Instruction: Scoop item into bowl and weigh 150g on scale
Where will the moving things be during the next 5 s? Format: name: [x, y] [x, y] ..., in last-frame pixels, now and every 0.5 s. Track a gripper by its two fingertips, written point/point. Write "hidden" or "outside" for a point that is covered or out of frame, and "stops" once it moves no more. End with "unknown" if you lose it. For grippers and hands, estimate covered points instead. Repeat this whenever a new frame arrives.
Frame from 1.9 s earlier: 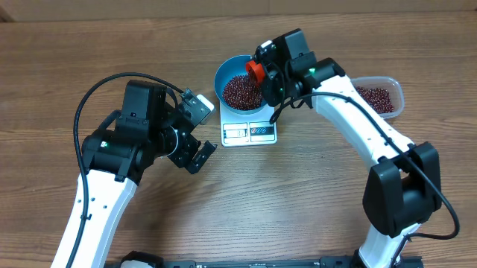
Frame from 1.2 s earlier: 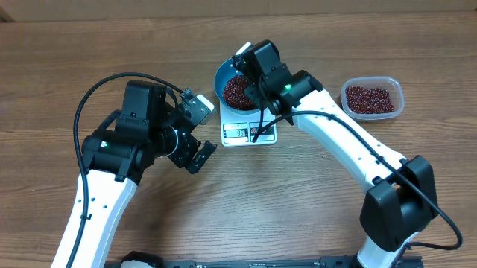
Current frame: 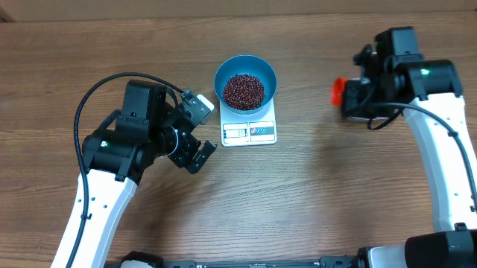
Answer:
red measuring scoop: [341, 93] [356, 95] hidden hidden hidden hidden hidden hidden hidden hidden hidden
robot's right gripper: [345, 109]/[345, 109] [360, 105]/[360, 105] [372, 110]/[372, 110] [372, 112]/[372, 112] [381, 112]/[381, 112] [376, 108]/[376, 108] [364, 109]/[364, 109] [361, 111]/[361, 111] [361, 113]/[361, 113] stops

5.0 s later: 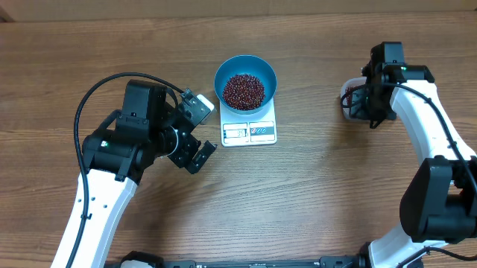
robot's right gripper: [362, 116]/[362, 116] [371, 121]/[371, 121] [370, 116]/[370, 116] [371, 114]/[371, 114] [379, 111]/[379, 111] [390, 109]/[390, 109] [381, 114]/[381, 114] [371, 115]/[371, 115] [362, 115]/[362, 115] [360, 114]/[360, 114] [355, 114]/[355, 114]

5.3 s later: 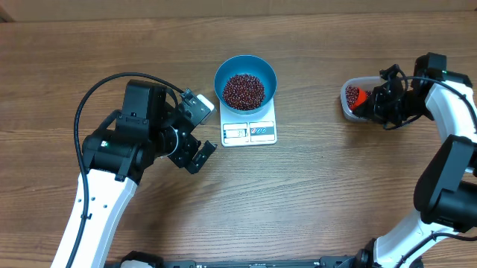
red measuring scoop: [359, 100] [360, 100] [361, 100] [366, 101] [378, 100] [381, 99] [378, 97] [375, 95] [374, 88] [352, 83] [317, 79]
robot's right gripper: [356, 114]/[356, 114] [356, 113]/[356, 113] [359, 111]/[359, 111] [369, 113]/[369, 113] [378, 111]/[378, 111] [383, 114]/[383, 114] [381, 113]/[381, 113] [380, 110]/[380, 110] [379, 104]/[379, 104] [360, 100]/[360, 100] [319, 96]/[319, 96]

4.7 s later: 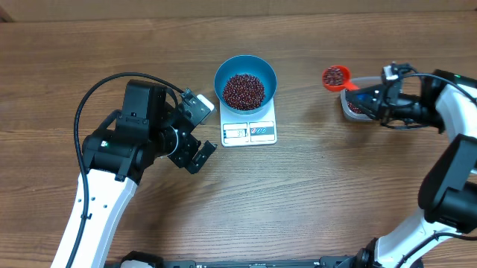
red measuring scoop: [338, 80] [302, 79] [267, 78] [255, 76] [253, 74] stops
robot's right gripper: [344, 97]/[344, 97] [303, 93]/[303, 93] [274, 95]/[274, 95] [261, 91]/[261, 91] stops

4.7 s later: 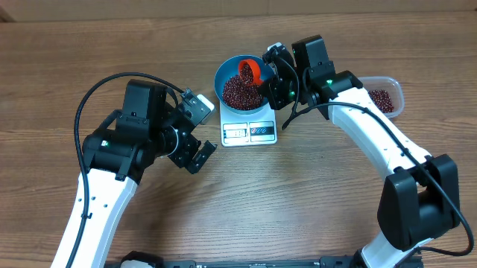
red measuring scoop: [251, 74] [252, 72] [253, 71] [253, 70] [256, 68] [257, 67] [257, 65] [257, 64] [256, 65] [255, 67] [255, 69]
robot's right gripper: [262, 90]/[262, 90] [263, 90]/[263, 90] [266, 88]/[266, 88] [266, 88]/[266, 88] [267, 86]/[267, 85] [269, 85]/[269, 85] [270, 83]/[270, 83] [269, 81]/[269, 81] [268, 81]/[268, 81] [267, 85]/[268, 85] [268, 85]/[268, 85]

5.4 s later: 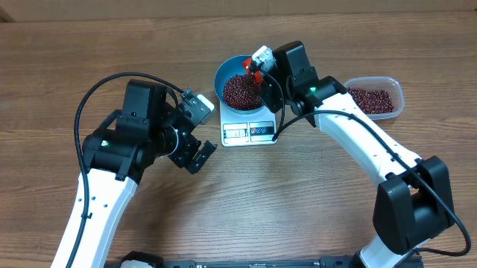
red measuring scoop: [253, 71] [248, 71] [257, 68] [281, 66] [307, 67] [338, 79] [365, 89] [372, 88] [372, 91] stops
robot's right gripper: [267, 87]/[267, 87] [262, 86]/[262, 86] [263, 84]/[263, 84] [269, 84]/[269, 84] [312, 83]/[312, 83] [337, 91]/[337, 91] [366, 104]/[366, 104] [372, 102]/[372, 102] [377, 107]/[377, 107] [377, 111]/[377, 111] [376, 106]/[376, 106]

